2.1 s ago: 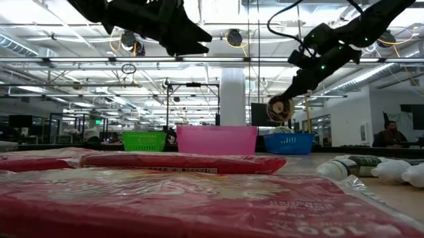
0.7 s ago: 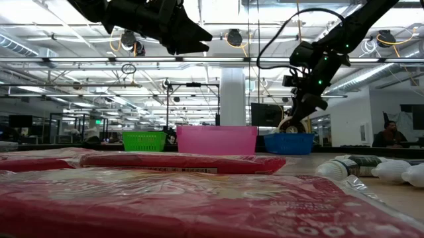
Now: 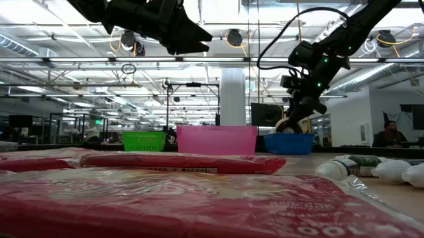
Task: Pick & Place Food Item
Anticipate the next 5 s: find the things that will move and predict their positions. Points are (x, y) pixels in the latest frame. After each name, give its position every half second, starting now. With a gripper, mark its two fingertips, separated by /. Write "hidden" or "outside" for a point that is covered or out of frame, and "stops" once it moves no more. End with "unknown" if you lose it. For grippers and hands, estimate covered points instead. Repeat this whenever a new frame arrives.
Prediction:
small white-capped bottle: (355, 163) (355, 163) (355, 163) (355, 163) (355, 163) (355, 163) (355, 163) (355, 163) (354, 163) (327, 140) (277, 90)
robot's left gripper: (208, 48)/(212, 39) (208, 48)/(212, 39) (208, 48)/(212, 39) (208, 48)/(212, 39) (208, 50)/(211, 40) (203, 55)/(208, 46) (200, 82)/(204, 67) (218, 65)/(222, 47) (217, 61)/(224, 43) (218, 57)/(226, 30) (239, 68)/(250, 36)
robot's right gripper: (287, 122)/(286, 120) (291, 126)/(290, 125) (293, 129)/(291, 125) (292, 127)/(289, 118) (285, 123)/(283, 113) (280, 100)/(282, 90) (287, 67)/(288, 73) (347, 124)/(342, 133) (359, 169)/(352, 168) (338, 152)/(334, 151) (270, 89)/(269, 86)

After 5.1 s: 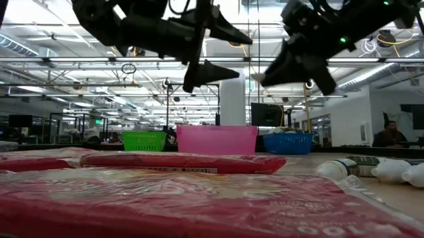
small white-capped bottle: (267, 79) (246, 52) (242, 50) (237, 50) hidden hidden hidden hidden hidden hidden hidden
robot's left gripper: (240, 74)/(252, 44) (239, 74)/(250, 46) (243, 66)/(249, 45) (242, 50)/(244, 44) (201, 75)/(204, 73) (156, 119)/(160, 118) (147, 135)/(153, 134) (147, 130)/(161, 127) (175, 58)/(186, 47) (196, 53)/(207, 37) (207, 59)/(219, 42)
robot's right gripper: (263, 81)/(262, 78) (243, 55)/(243, 52) (242, 53)/(242, 51) (250, 53)/(253, 48) (277, 40)/(279, 38) (291, 61)/(295, 58) (295, 60)/(298, 58) (296, 55)/(299, 55) (334, 59)/(321, 62) (373, 128)/(352, 129) (381, 149)/(360, 146)

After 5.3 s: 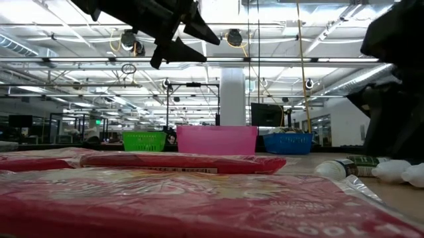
green food coloring bottle: (373, 166) (337, 137) (301, 108) (265, 79) (250, 61) (246, 59) (223, 72) (185, 93) (147, 114) (140, 127) hidden
robot's left gripper: (207, 58)/(220, 42) (207, 59)/(219, 43) (211, 58)/(223, 38) (241, 76)/(252, 52) (244, 77)/(255, 53) (247, 73)/(253, 59) (226, 55)/(229, 51) (164, 98)/(167, 97) (142, 120)/(146, 120) (142, 134)/(149, 132) (152, 127)/(165, 121)
robot's right gripper: (391, 160)/(367, 156) (385, 177)/(367, 171) (303, 116)/(301, 112) (260, 76)/(260, 72) (246, 63)/(246, 59) (246, 62)/(246, 59) (250, 58)/(252, 55) (273, 51)/(275, 50) (288, 73)/(291, 71) (283, 69)/(286, 69) (290, 58)/(287, 60)

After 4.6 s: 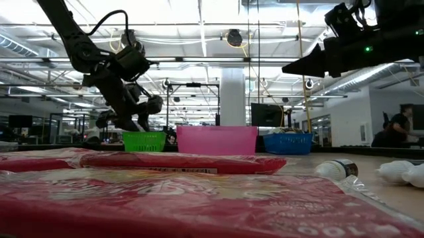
light blue food coloring bottle: hidden hidden hidden hidden (423, 178) (417, 90) (317, 88) (250, 77) (245, 71) (244, 69) (201, 70)
purple food coloring bottle: (421, 176) (421, 176) (421, 176) (421, 176) (407, 173) (405, 173) stops
navy food coloring bottle: (403, 172) (403, 172) (403, 172) (403, 172) (404, 169) (373, 167) stops
robot's left gripper: (141, 133)/(150, 131) (157, 120)/(169, 113) (179, 82)/(187, 69) (181, 75)/(189, 59) (178, 73)/(187, 59) (179, 70)/(187, 54) (204, 80)/(212, 62) (245, 86)/(260, 66) (248, 81)/(259, 66) (250, 71)/(253, 67) (203, 71)/(205, 70)
robot's right gripper: (283, 69)/(286, 69) (302, 54)/(295, 57) outside/(391, 82) outside outside outside (278, 80)/(276, 77) (254, 82)/(254, 79) (250, 74)/(249, 71) (249, 71)/(250, 67) (243, 63)/(246, 60)

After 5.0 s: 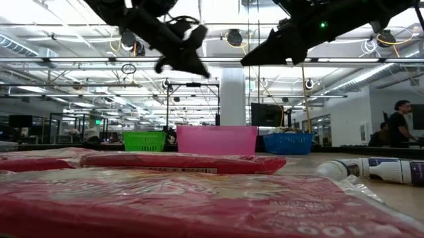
light blue food coloring bottle: (201, 70) (153, 104) (141, 121) (138, 129) hidden hidden hidden hidden hidden hidden hidden
purple food coloring bottle: (403, 172) (403, 172) (403, 172) (403, 172) (403, 172) (403, 172) (403, 172) (401, 173) (402, 173) (403, 173) (379, 171)
navy food coloring bottle: (371, 167) (371, 167) (371, 167) (371, 167) (371, 167) (371, 167) (371, 167) (369, 167) (366, 167) (366, 167) (359, 166)
robot's left gripper: (203, 71)/(205, 70) (155, 107)/(158, 107) (143, 120)/(146, 119) (139, 121)/(149, 119) (160, 103)/(171, 95) (173, 63)/(182, 50) (173, 79)/(182, 65) (177, 99)/(188, 85) (179, 96)/(189, 82) stops
robot's right gripper: (243, 63)/(246, 60) (244, 67)/(246, 63) (244, 71)/(247, 68) (244, 71)/(247, 68) (260, 42)/(258, 42) (367, 78)/(343, 86) outside/(408, 163) outside/(398, 150) outside/(395, 156) outside/(420, 178) (407, 182)/(393, 178)

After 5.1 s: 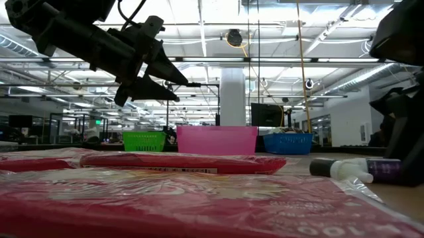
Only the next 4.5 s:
purple food coloring bottle: (373, 170) (358, 167) (348, 166) (309, 127) (269, 89) (229, 50) (225, 45) (224, 47) (226, 49) (216, 57)
navy food coloring bottle: (358, 166) (350, 164) (344, 163) (354, 162) (363, 161) (372, 159) stops
robot's left gripper: (178, 96)/(189, 82) (179, 96)/(189, 83) (179, 96)/(189, 82) (191, 73)/(199, 52) (200, 70)/(207, 46) (209, 60)/(215, 35) (211, 54)/(217, 28) (239, 61)/(247, 36) (239, 57)/(245, 40) (232, 64)/(236, 57)
robot's right gripper: (399, 181)/(385, 177) (366, 177)/(355, 172) (351, 179)/(342, 174) (299, 124)/(296, 121) (249, 87)/(248, 84) (225, 55)/(225, 53) (222, 51)/(223, 49) (220, 53)/(220, 51) (223, 54)/(224, 52) (230, 51)/(234, 47)

